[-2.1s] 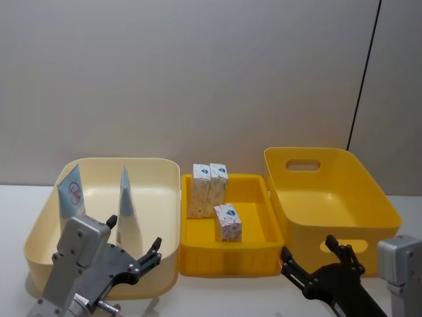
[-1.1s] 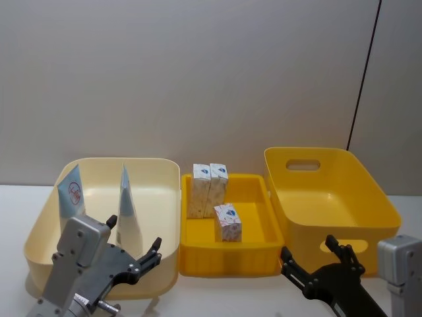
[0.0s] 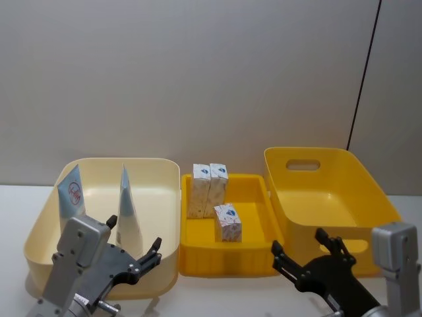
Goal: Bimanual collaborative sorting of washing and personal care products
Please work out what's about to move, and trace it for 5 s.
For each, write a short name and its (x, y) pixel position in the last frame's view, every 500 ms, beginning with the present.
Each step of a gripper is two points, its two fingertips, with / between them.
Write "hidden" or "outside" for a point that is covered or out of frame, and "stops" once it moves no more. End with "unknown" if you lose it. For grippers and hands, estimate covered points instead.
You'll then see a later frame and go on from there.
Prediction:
white patterned tissue pack: (228, 228) (228, 228) (228, 228) (228, 228) (228, 228) (228, 228) (228, 228) (228, 228) (226, 227) (222, 217) (226, 183)
robot's right gripper: (274, 243)/(316, 229) (240, 221)/(280, 204) (223, 202)/(263, 187) (216, 209)/(256, 196) (212, 218)/(251, 206) (210, 220)/(248, 208) (208, 226)/(246, 214) (213, 227)/(238, 219) (218, 226)/(234, 221) (213, 210)/(229, 206) (216, 173)/(232, 168)

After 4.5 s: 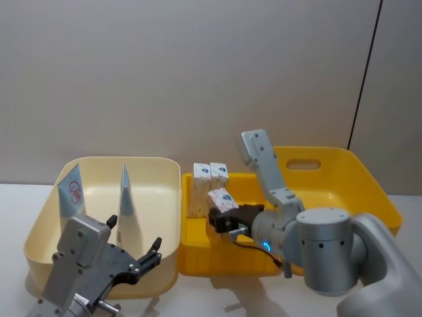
white patterned tissue pack: (222, 217) (226, 183) (270, 153) (300, 156) (331, 159) (324, 159) (310, 219) (310, 236) stops
robot's left gripper: (115, 216)/(157, 239) (114, 216)/(157, 239) (115, 216)/(157, 239) (114, 216)/(157, 239) (115, 216)/(157, 239) (115, 216)/(157, 239) (114, 216)/(157, 239) (114, 209)/(156, 232) (111, 194)/(153, 215) (105, 181)/(146, 198) (107, 172)/(147, 188)
robot's right gripper: (213, 210)/(229, 206) (216, 173)/(232, 168) (260, 144)/(277, 139) (317, 149)/(335, 145) (329, 150)/(347, 147) (316, 137)/(333, 133) (301, 133)/(336, 126) (298, 132)/(337, 124) stops

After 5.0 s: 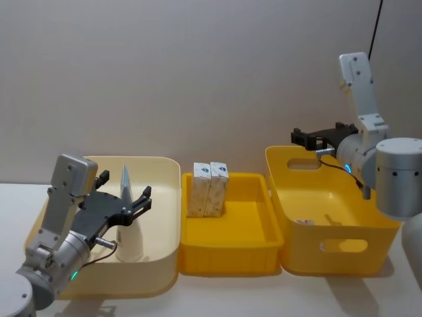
blue and white cleanser tube: (129, 217) (129, 217) (130, 215) (131, 214) (131, 214) (131, 214) (130, 208) (123, 178) (116, 148) (117, 135) (121, 127)
robot's left gripper: (107, 172)/(147, 188) (114, 171)/(142, 182) (123, 175)/(132, 178) (125, 177)/(128, 178) (125, 177)/(128, 178) (125, 177)/(128, 178) (125, 176)/(127, 177) (123, 148)/(125, 150) (120, 91)/(123, 93) (121, 53)/(124, 55) (126, 47)/(129, 48)
robot's right gripper: (297, 131)/(337, 124) (297, 131)/(337, 124) (297, 131)/(337, 124) (297, 131)/(337, 124) (297, 131)/(337, 124) (297, 131)/(337, 124) (297, 131)/(337, 124) (297, 131)/(337, 124) (295, 132)/(335, 124) (275, 137)/(313, 128) (245, 148)/(279, 136)

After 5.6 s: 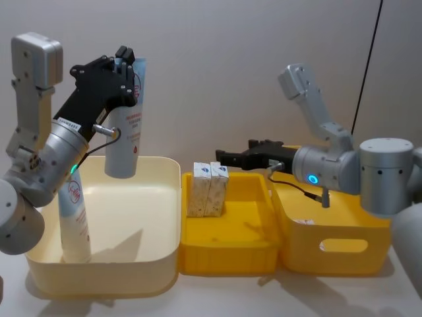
blue and white cleanser tube: (125, 118) (123, 118) (123, 118) (123, 119) (122, 120) (121, 121) (119, 123) (116, 124) stops
robot's left gripper: (125, 48)/(128, 50) (123, 49)/(127, 50) (122, 49)/(125, 50) (121, 50)/(124, 51) (122, 50)/(125, 51) (121, 52)/(124, 53) (118, 54)/(121, 55) (115, 54)/(118, 55) (112, 55)/(115, 56) stops
robot's right gripper: (218, 154)/(249, 142) (185, 147)/(214, 138) (160, 146)/(186, 136) (158, 154)/(181, 141) (143, 153)/(165, 138) (130, 152)/(152, 137) (116, 152)/(139, 137) (98, 152)/(122, 137) (96, 150)/(116, 138) (98, 148)/(113, 139) (99, 147)/(112, 139)

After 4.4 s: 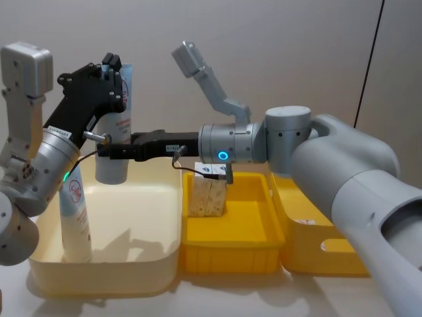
blue and white cleanser tube: (114, 124) (114, 124) (114, 124) (114, 124) (114, 125) (123, 117) (157, 98) (199, 83) (248, 77) (310, 93) (349, 126)
robot's left gripper: (110, 55)/(114, 56) (110, 55)/(113, 56) (109, 55)/(113, 56) (109, 55)/(113, 56) (104, 51)/(120, 56) (94, 46)/(133, 59) (88, 45)/(137, 61) stops
robot's right gripper: (98, 148)/(113, 139) (99, 147)/(112, 139) (100, 147)/(111, 140) (100, 147)/(112, 140) (100, 147)/(112, 140) (110, 138)/(121, 132) (145, 119)/(158, 112) (188, 106)/(202, 98) (241, 101)/(257, 92) (303, 108)/(321, 97) (350, 128)/(382, 112)

